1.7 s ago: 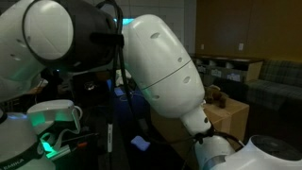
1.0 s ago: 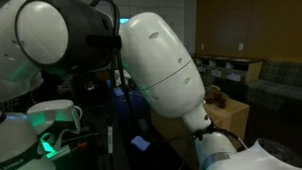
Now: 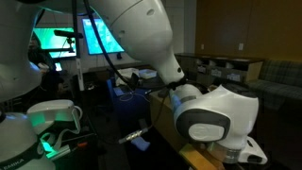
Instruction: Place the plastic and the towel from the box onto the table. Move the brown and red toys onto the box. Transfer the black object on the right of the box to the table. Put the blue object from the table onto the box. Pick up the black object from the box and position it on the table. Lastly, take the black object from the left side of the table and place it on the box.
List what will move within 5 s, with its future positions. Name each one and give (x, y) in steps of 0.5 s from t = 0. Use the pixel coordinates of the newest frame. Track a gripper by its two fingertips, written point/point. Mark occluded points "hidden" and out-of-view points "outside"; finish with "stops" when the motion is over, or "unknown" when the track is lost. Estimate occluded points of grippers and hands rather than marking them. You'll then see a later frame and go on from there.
gripper: outside outside outside outside outside/(171, 158) (190, 141)/(173, 129) (193, 109)/(175, 102) (187, 89)/(169, 88) (184, 84)/(168, 85) (184, 86)/(169, 87) (188, 87)/(174, 89)

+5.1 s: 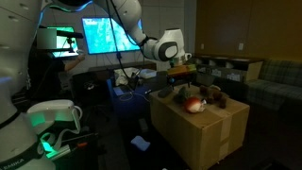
dark grey rectangular block: (184, 93) (184, 93) (186, 94) (187, 95) (187, 94) (187, 94) (187, 94) (188, 94) (188, 95) (187, 94) (181, 87)
gripper: (189, 87)/(174, 90) (194, 90)/(180, 92) (199, 94)/(184, 95) (202, 93)/(187, 94) (200, 92)/(185, 92) (197, 93)/(182, 92) (196, 95)/(181, 94) (197, 99)/(182, 97) (195, 100)/(185, 99) (194, 99)/(185, 98) (187, 88)/(178, 87)

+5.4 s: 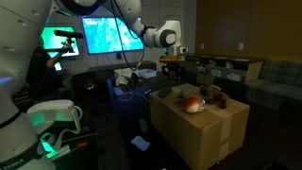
dark grey rectangular block: (171, 81) (161, 84) (150, 98) (139, 112) (133, 119) (131, 127) (134, 135) (138, 144) (143, 152) (146, 157) (149, 159)
gripper: (178, 82)/(170, 81) (168, 85)/(160, 84) (160, 96)/(151, 95) (149, 112)/(141, 110) (143, 120)/(135, 117) (139, 129)/(133, 125) (139, 138)/(133, 133) (143, 145)/(138, 140) (149, 154)/(143, 148) (153, 159)/(147, 153) (157, 163)/(149, 153)

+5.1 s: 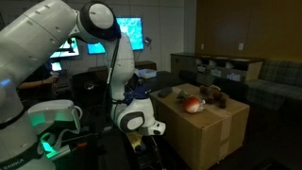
gripper: (157, 164)/(150, 153) (154, 156)/(149, 145) (145, 149)/(144, 138) (141, 143)/(142, 134) (139, 142)/(142, 133) (138, 145)/(142, 136) (138, 147)/(144, 138) (138, 150)/(144, 141) (139, 149)/(144, 141) (140, 147)/(143, 141) (142, 146)/(144, 141)

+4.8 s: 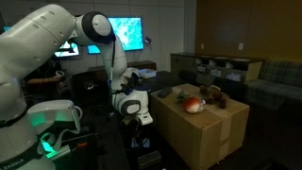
blue sponge: (140, 143) (142, 142) (141, 134) (140, 123) (146, 108) (157, 101) (168, 93) (176, 89) (180, 86) (182, 89) (184, 89)
gripper: (141, 146)/(143, 141) (143, 145)/(145, 140) (143, 138)/(144, 133) (141, 125)/(141, 121) (149, 108)/(147, 105) (159, 95)/(155, 93) (174, 92)/(169, 91) (182, 88)/(176, 88) (185, 85)/(179, 84) (187, 88)/(182, 87) (190, 88)/(185, 88)

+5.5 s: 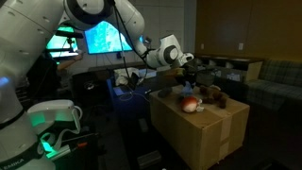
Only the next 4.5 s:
gripper: (193, 87)/(186, 87) (192, 85)/(180, 86) (184, 82)/(172, 82) (174, 83)/(163, 82) (164, 84)/(153, 82) (160, 85)/(149, 84) (162, 88)/(151, 87) (165, 90)/(153, 90) (167, 92)/(155, 91) (169, 93)/(157, 93)

